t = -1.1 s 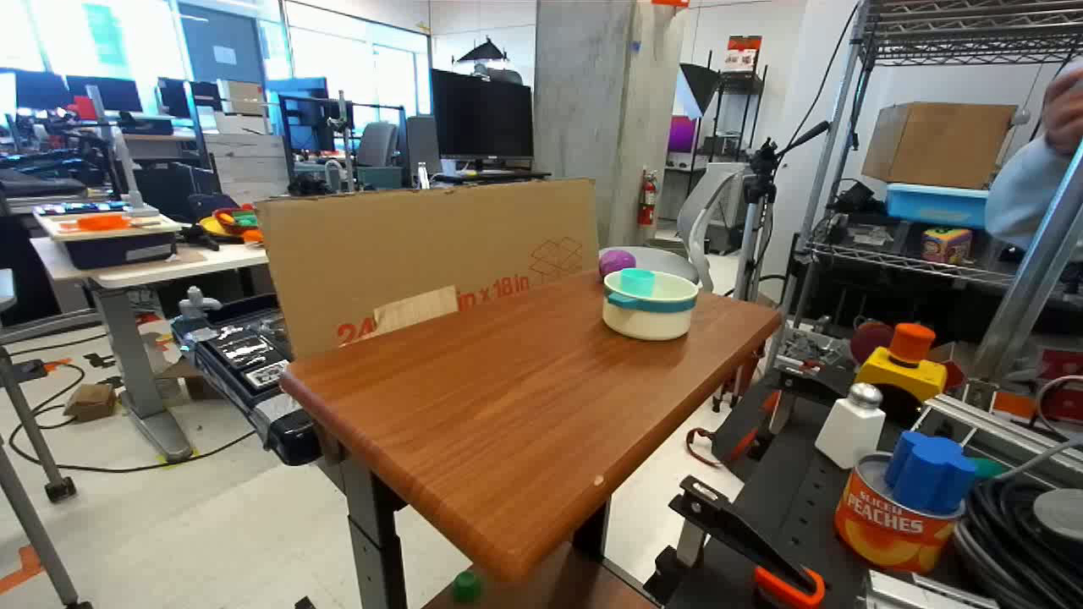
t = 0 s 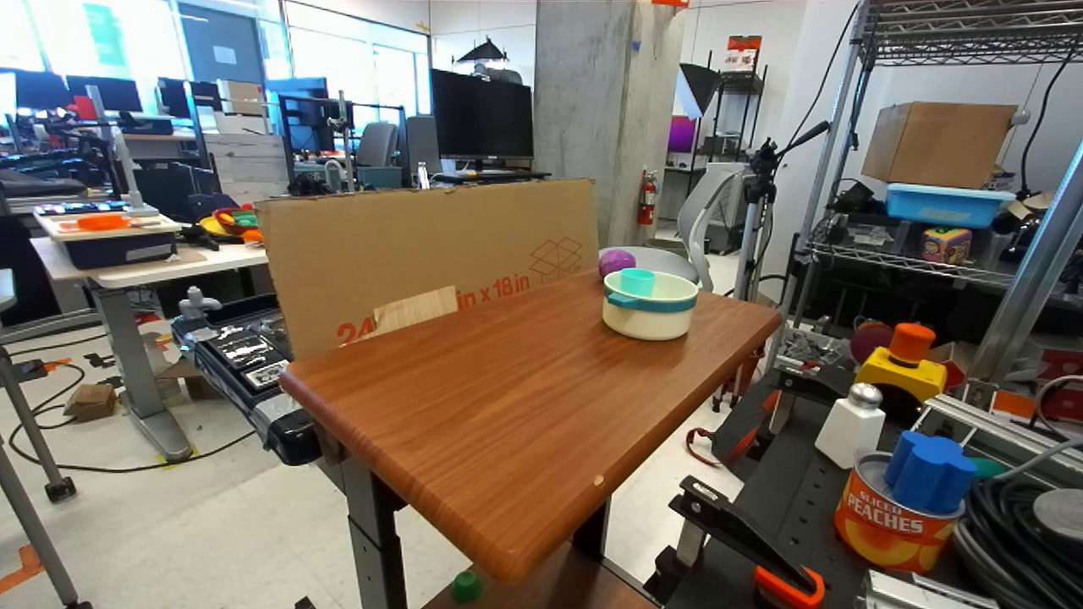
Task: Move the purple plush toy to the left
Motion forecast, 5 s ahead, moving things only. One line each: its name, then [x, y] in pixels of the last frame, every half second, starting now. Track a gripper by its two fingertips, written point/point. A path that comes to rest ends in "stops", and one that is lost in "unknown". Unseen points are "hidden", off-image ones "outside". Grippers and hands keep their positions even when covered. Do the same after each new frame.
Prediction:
purple plush toy: [618, 267] [618, 267] [618, 267] [618, 267] [618, 267] [618, 267] [620, 267] [624, 266] [624, 261] [587, 228] [575, 264]
gripper: outside outside [750, 14]/[719, 12] [688, 87]/[655, 84] [663, 160]/[629, 159] [645, 201]/[609, 203] [637, 229]/[600, 235] [641, 255]/[605, 264] [637, 267]/[619, 273] [600, 228]/[585, 234] [578, 259]/[566, 267]

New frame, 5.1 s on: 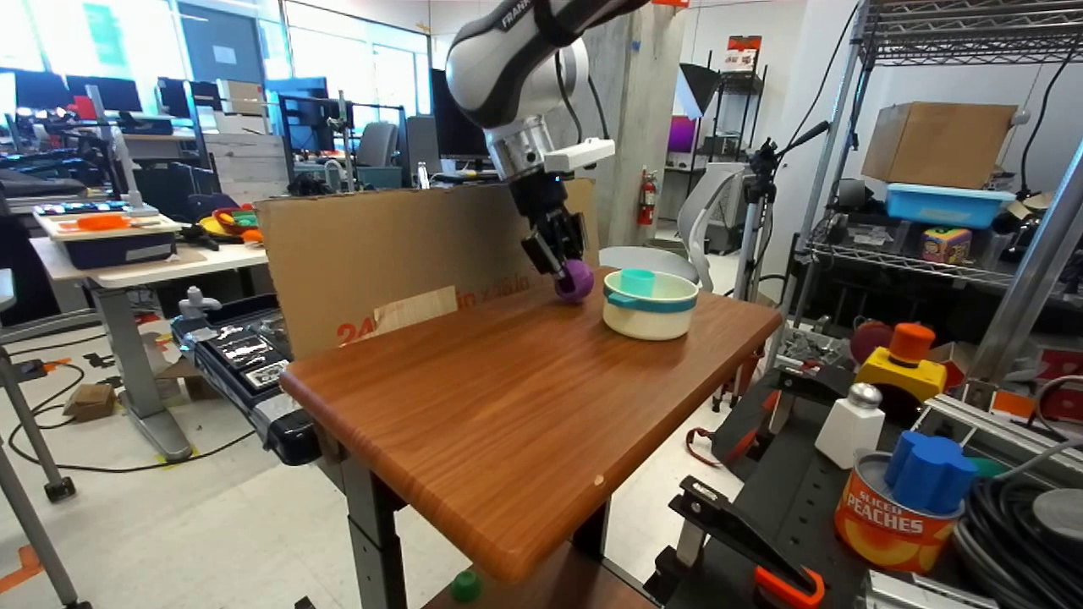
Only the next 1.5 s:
gripper: [582, 279]/[571, 288] [593, 295]/[584, 308] [591, 294]/[576, 323] [608, 263]/[594, 291]

